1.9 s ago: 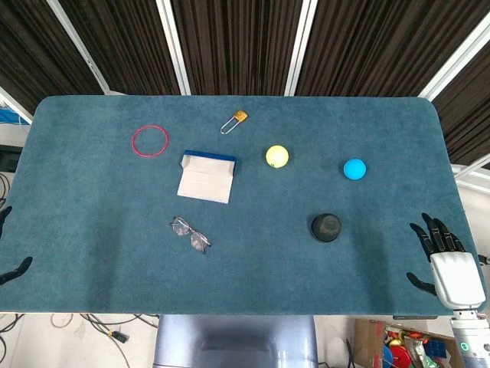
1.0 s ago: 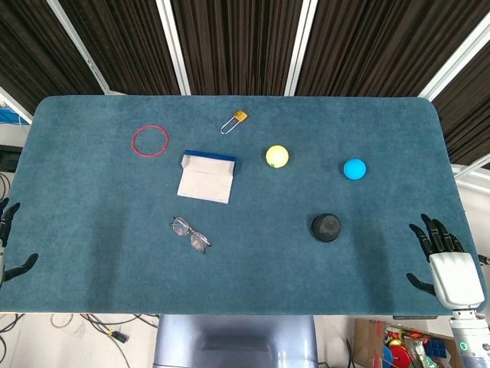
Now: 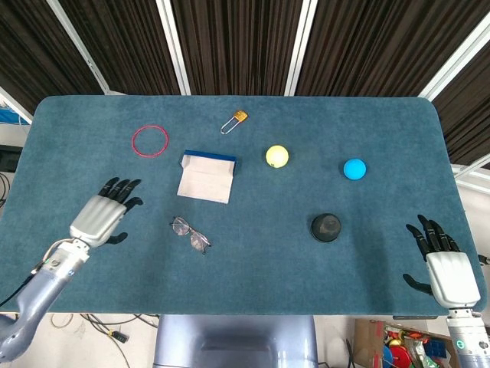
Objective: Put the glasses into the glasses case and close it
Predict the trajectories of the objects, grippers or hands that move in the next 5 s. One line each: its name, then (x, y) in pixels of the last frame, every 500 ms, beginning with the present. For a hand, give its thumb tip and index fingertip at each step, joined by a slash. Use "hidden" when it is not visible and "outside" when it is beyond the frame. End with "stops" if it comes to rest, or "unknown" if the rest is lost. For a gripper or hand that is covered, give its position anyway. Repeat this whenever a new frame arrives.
wire-frame glasses: (191, 234) (191, 234) (191, 234) (193, 233) (193, 232) (193, 232) (194, 232) (196, 228) (194, 215) (197, 195) (198, 180)
left robot hand: (126, 234)/(142, 202) (166, 240)/(180, 218) (188, 238)/(196, 225) (193, 235)/(198, 228) (193, 234)/(197, 228) (193, 234)/(197, 228) (194, 233)/(197, 228) (194, 229)/(198, 223) (193, 215)/(196, 210) (196, 196)/(199, 190) (197, 181)/(200, 175)
right robot hand: (403, 274)/(407, 225) (410, 274)/(415, 225) (418, 274)/(426, 224) stops

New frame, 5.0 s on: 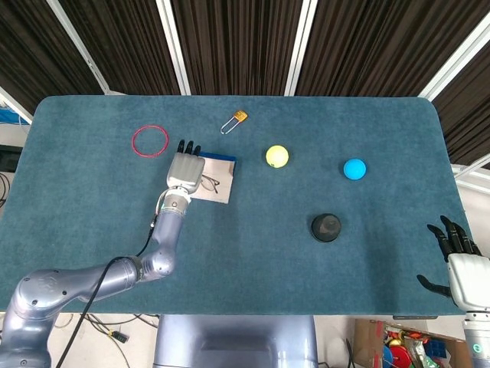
wire-frame glasses: (198, 179) (199, 178) (202, 178) (208, 179) (210, 178) stops
left robot hand: (197, 180)/(200, 174) (197, 179)/(200, 173) (201, 179)/(204, 173) (207, 179)/(210, 174) (208, 179)/(211, 173) (207, 176)/(210, 169) (209, 178)/(217, 153) (204, 192)/(215, 161) (193, 203)/(199, 173) (198, 203)/(203, 173) (202, 203)/(207, 173)

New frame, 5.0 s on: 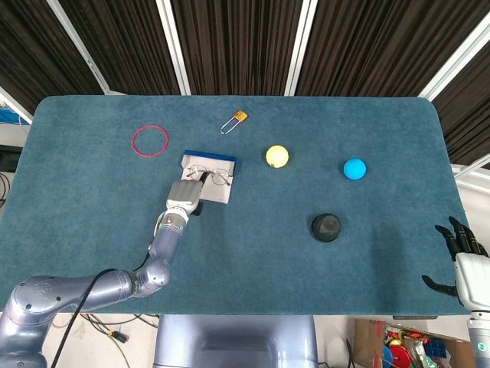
wire-frame glasses: (209, 175) (209, 175) (209, 175) (209, 173) (210, 171) (211, 168) stops
left robot hand: (201, 203)/(207, 173) (204, 203)/(209, 173) (204, 203)/(209, 173) (203, 201)/(208, 171) (203, 199)/(207, 168) (206, 198)/(211, 165) (207, 197)/(212, 163) (206, 196)/(211, 163) (207, 195)/(212, 161) (207, 195)/(211, 162) (209, 200)/(215, 166)

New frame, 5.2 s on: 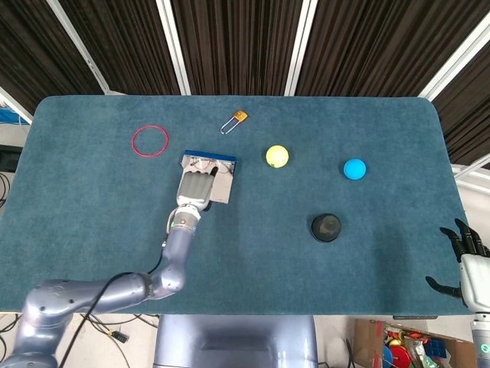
wire-frame glasses: (212, 165) (212, 165) (212, 165) (212, 165) (212, 165) (214, 162) (214, 160) (214, 160) (214, 161) (214, 165) (211, 178)
blue folding glasses case: (207, 176) (207, 176) (207, 176) (207, 176) (207, 176) (209, 172) (210, 167) (211, 164) (211, 164) (211, 168) (208, 180)
left robot hand: (211, 202)/(217, 167) (194, 205)/(208, 169) (192, 207)/(205, 173) (194, 204)/(207, 173) (196, 202)/(208, 172) (196, 196)/(207, 171) (198, 188)/(208, 167) (201, 180)/(211, 163) (199, 180)/(207, 163) (198, 184)/(206, 167) (195, 194)/(200, 172)

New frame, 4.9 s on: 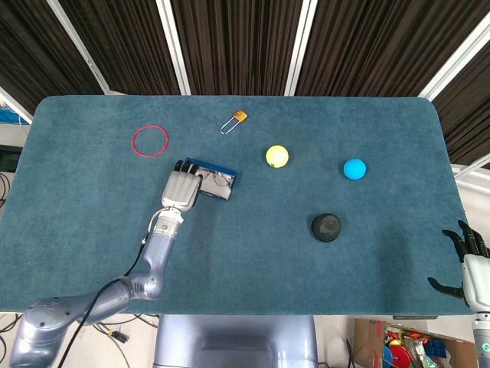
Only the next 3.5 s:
left robot hand: (196, 195)/(201, 176) (193, 191)/(194, 159) (200, 185)/(207, 163) (205, 181)/(213, 159) (210, 177)/(217, 149) (206, 174)/(215, 140) (145, 192)/(151, 153) (88, 217)/(89, 176)
right robot hand: (429, 278)/(443, 231) (427, 278)/(441, 232) (428, 279)/(442, 232) (429, 279)/(442, 232) (429, 279)/(443, 233) (430, 278)/(444, 231) (430, 274)/(445, 225) (427, 270)/(440, 221)

